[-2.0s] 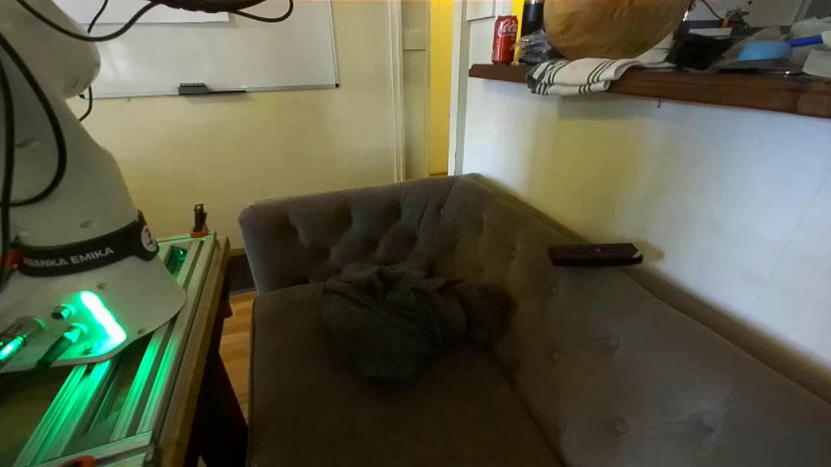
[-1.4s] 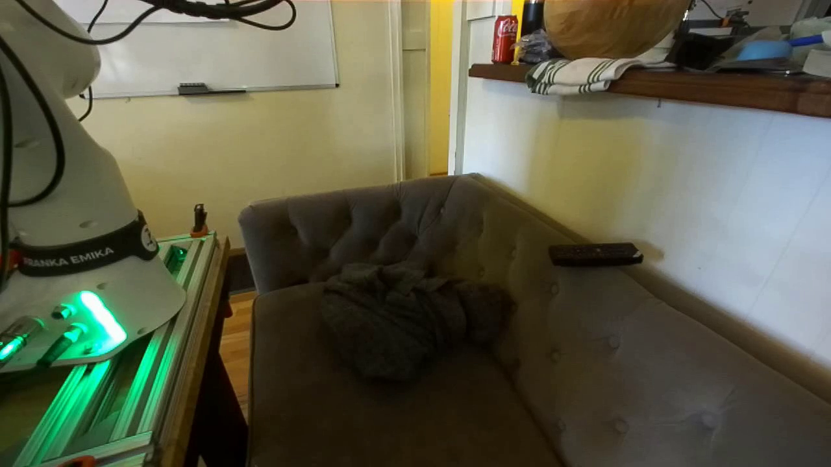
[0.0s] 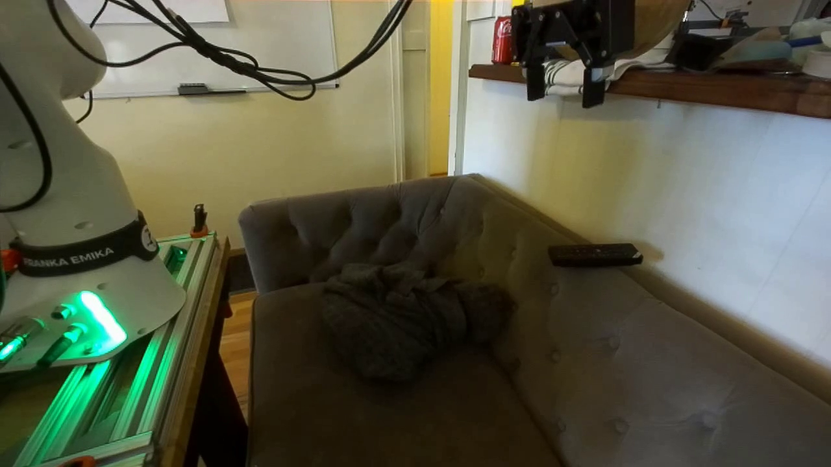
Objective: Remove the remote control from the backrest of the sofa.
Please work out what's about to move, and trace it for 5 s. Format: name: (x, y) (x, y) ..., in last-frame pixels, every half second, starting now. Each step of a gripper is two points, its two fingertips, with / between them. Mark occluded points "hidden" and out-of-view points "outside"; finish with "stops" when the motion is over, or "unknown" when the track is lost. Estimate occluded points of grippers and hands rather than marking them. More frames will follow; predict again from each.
gripper: (594, 106)/(541, 101) (605, 175)/(565, 164) (615, 201)/(583, 192) (608, 209)/(578, 200) (595, 240)/(572, 229) (604, 259)/(581, 247) (613, 259)/(589, 246) (617, 254)/(595, 236) (603, 259)/(585, 239) (596, 266)/(579, 246) (591, 274)/(578, 257)

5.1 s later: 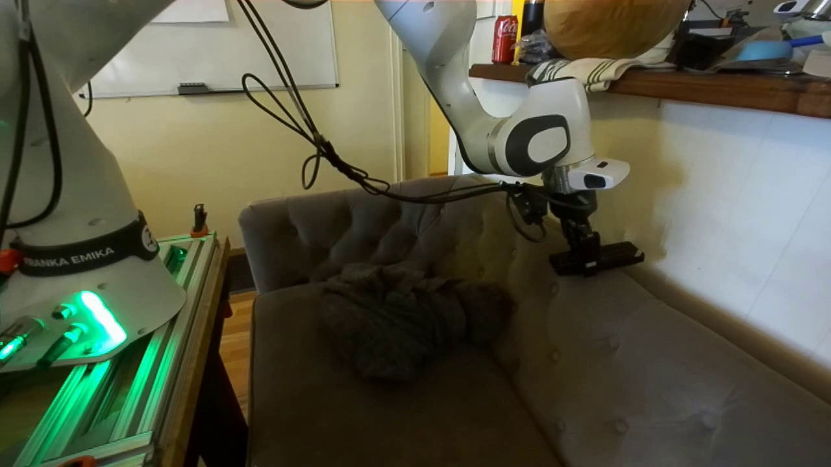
black remote control: (596, 258) (570, 235) (543, 212) (512, 194) (497, 192) (463, 175) (451, 169) stops
gripper: (590, 274)/(579, 260) (585, 267)/(572, 255) (545, 220)/(527, 213) (521, 204)/(502, 200) (505, 202)/(487, 198) (469, 180)/(452, 178) (464, 174)/(447, 172) (460, 185)/(444, 181) (458, 180)/(443, 176) stops

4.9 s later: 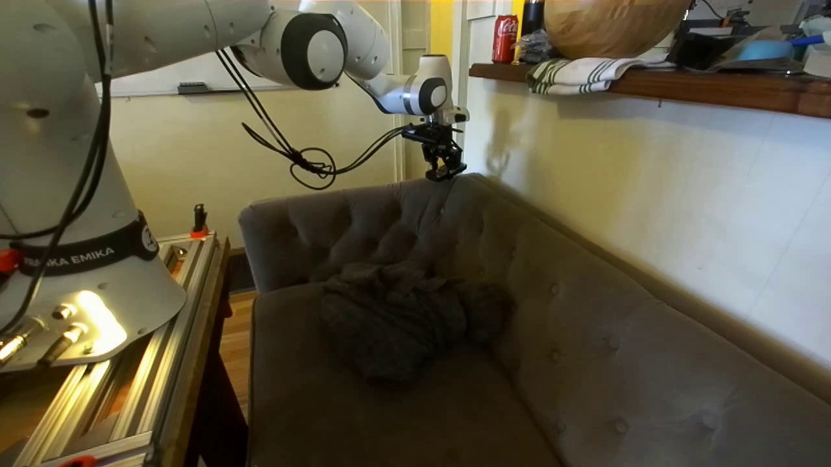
gripper: (451, 179)/(438, 175) (450, 183)/(440, 179) (446, 176)/(438, 172) (443, 178)/(436, 172) (439, 182)/(436, 176) (441, 179)/(439, 173) (440, 173)/(436, 166) (435, 178)/(431, 170) stops

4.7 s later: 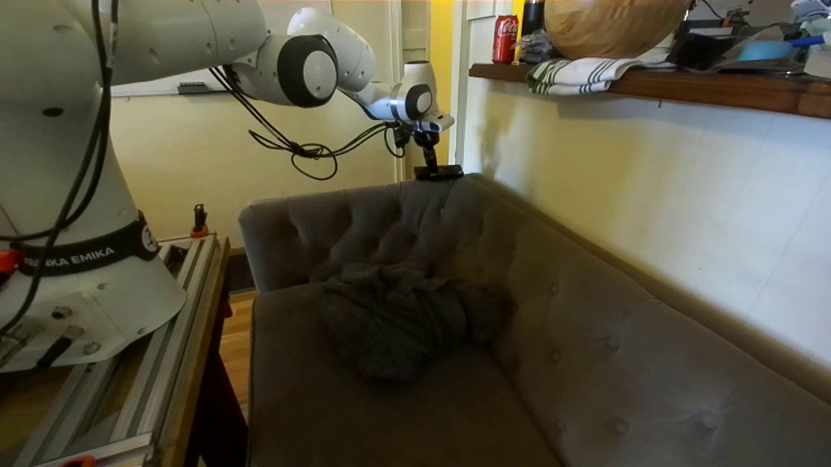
gripper: (435, 180)/(432, 172) (436, 179)/(435, 171) (435, 181)/(434, 173) (435, 183)/(432, 172) (436, 177)/(433, 166) (447, 155)/(443, 147) (460, 144)/(461, 137) (461, 140)/(462, 132) (462, 126)/(456, 115) (472, 113)/(463, 98) (472, 112)/(462, 97)

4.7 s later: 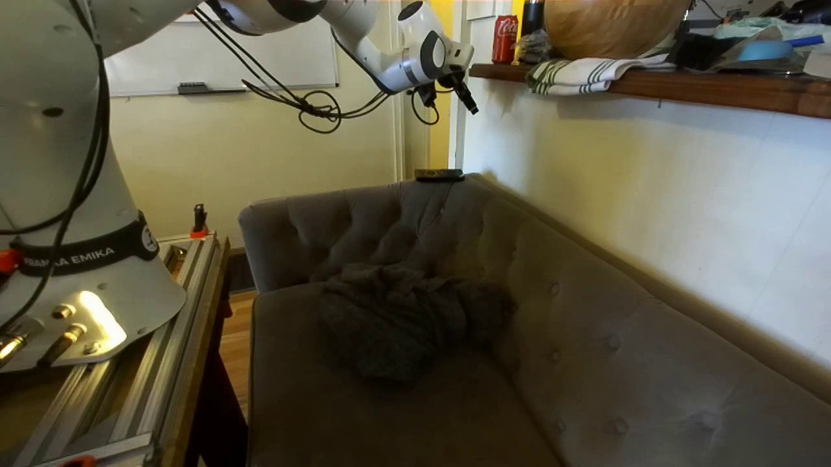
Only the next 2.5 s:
gripper: (475, 111)/(465, 95) (458, 121)/(447, 107) (460, 111)/(451, 100) (466, 101)/(461, 89) (467, 99)/(462, 86) (478, 57)/(474, 37)

